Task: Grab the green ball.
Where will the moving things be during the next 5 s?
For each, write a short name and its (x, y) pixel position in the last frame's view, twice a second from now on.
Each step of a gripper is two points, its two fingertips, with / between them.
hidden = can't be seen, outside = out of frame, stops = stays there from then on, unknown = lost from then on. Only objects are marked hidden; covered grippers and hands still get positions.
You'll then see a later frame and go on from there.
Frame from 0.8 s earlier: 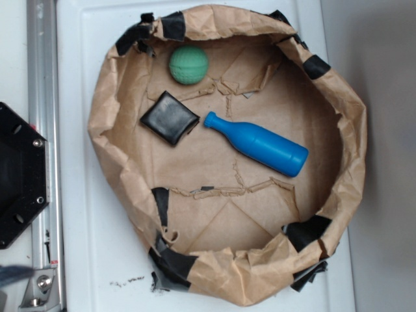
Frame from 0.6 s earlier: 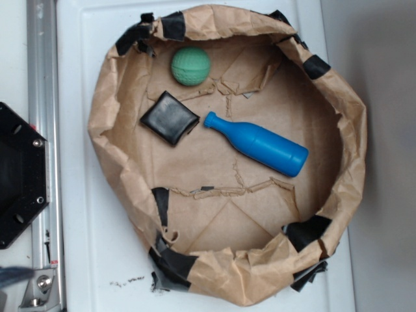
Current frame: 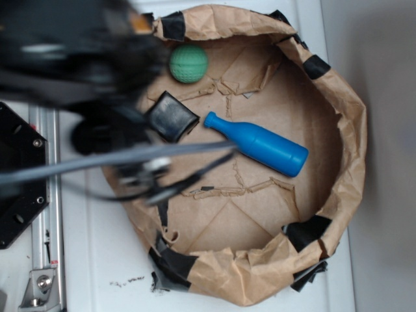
black robot gripper: (127, 153)/(124, 78) (208, 112)/(205, 48) (225, 90)/(220, 39) (205, 86)/(197, 37) (198, 83)/(181, 39) (200, 86)/(181, 45) (201, 86)/(182, 49) (202, 83)/(184, 49) (208, 84)/(189, 50) (253, 112)/(233, 76) (257, 145)/(250, 103)

